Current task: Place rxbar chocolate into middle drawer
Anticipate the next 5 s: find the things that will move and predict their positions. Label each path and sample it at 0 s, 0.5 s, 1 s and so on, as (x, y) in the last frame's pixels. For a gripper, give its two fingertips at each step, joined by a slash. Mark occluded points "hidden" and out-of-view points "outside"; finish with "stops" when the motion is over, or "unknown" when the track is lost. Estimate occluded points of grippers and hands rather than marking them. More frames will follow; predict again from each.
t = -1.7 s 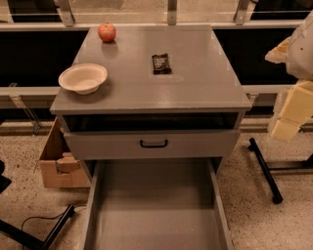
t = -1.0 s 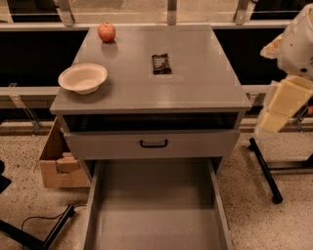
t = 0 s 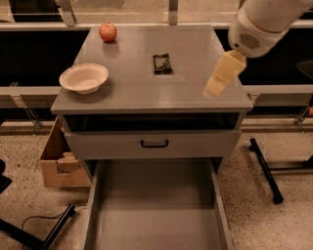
robot gripper: (207, 97)/(234, 56) (198, 88)/(225, 53) (188, 78)/(217, 50) (178, 69)/(212, 49) (167, 61)/(213, 51) (157, 52)/(212, 52) (148, 50)/(201, 52) (140, 54)/(190, 55) (140, 61)/(187, 61) (142, 66)/(185, 65) (147, 67)/(177, 65)

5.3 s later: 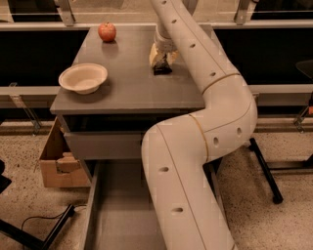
black chocolate Rxbar: (162, 64) (164, 64) (172, 60) (186, 51) (207, 47) (226, 69) (244, 109) (244, 140) (242, 154) (240, 158) (237, 162)
robot gripper: (152, 66)/(170, 64) (154, 66)/(172, 63) (162, 62)/(179, 56) (176, 54)/(192, 48) (196, 51)/(209, 44) (214, 73)/(228, 64) (232, 113)/(242, 103) (234, 142)/(243, 132) (233, 155)/(242, 145) (232, 159)/(239, 150) (231, 164)/(237, 155)

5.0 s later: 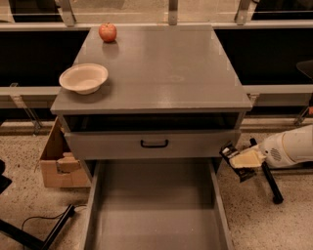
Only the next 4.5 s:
black chocolate Rxbar: (237, 162) (213, 189) (198, 200) (188, 204) (184, 208) (184, 212) (184, 215) stops
robot gripper: (231, 164)/(237, 155) (208, 190)/(214, 183) (193, 202)/(199, 195) (183, 206)/(189, 199) (178, 208)/(188, 198) (176, 210)/(193, 193) (174, 212)/(197, 189) (178, 217)/(199, 189) (188, 233)/(203, 192) (195, 244)/(206, 194)

